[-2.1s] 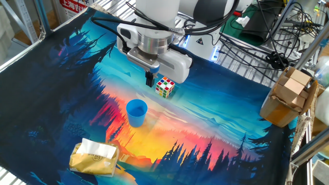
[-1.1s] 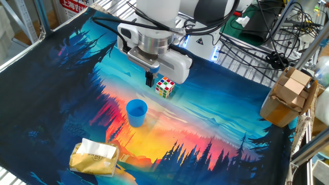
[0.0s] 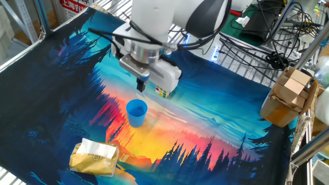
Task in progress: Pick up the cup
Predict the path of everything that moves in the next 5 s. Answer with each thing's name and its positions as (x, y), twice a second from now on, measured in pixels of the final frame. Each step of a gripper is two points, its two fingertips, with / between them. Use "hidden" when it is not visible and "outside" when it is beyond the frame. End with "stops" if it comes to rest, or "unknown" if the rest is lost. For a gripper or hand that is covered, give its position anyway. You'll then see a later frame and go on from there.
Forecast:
gripper: (141, 89)/(141, 89) (138, 94)/(138, 94) (138, 97)/(138, 97) (138, 97)/(138, 97) (138, 97)/(138, 97) (138, 97)/(138, 97) (139, 96)/(139, 96) (139, 96)/(139, 96) (139, 96)/(139, 96) (131, 89)/(147, 103) (130, 88)/(148, 103)

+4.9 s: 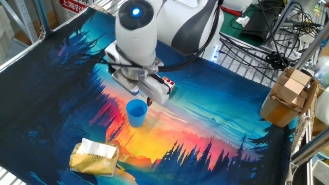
gripper: (130, 88)/(148, 103) (129, 90)/(148, 104) (129, 94)/(148, 107) (127, 95)/(146, 108) (129, 97)/(148, 110) (128, 98)/(146, 111) (129, 100)/(147, 113) (129, 102)/(147, 115) stops

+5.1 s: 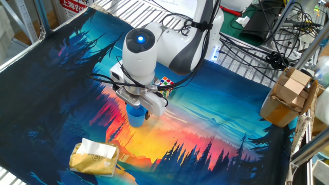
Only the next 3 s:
blue plastic cup: (137, 113) (136, 114) (136, 114) (136, 114) (144, 109) (152, 107) (153, 107)
gripper: (129, 104)/(146, 117) (129, 104)/(146, 117) (129, 104)/(146, 117) (133, 107)/(142, 114) (141, 101)/(150, 109) (149, 99)/(158, 107) (150, 98)/(160, 106)

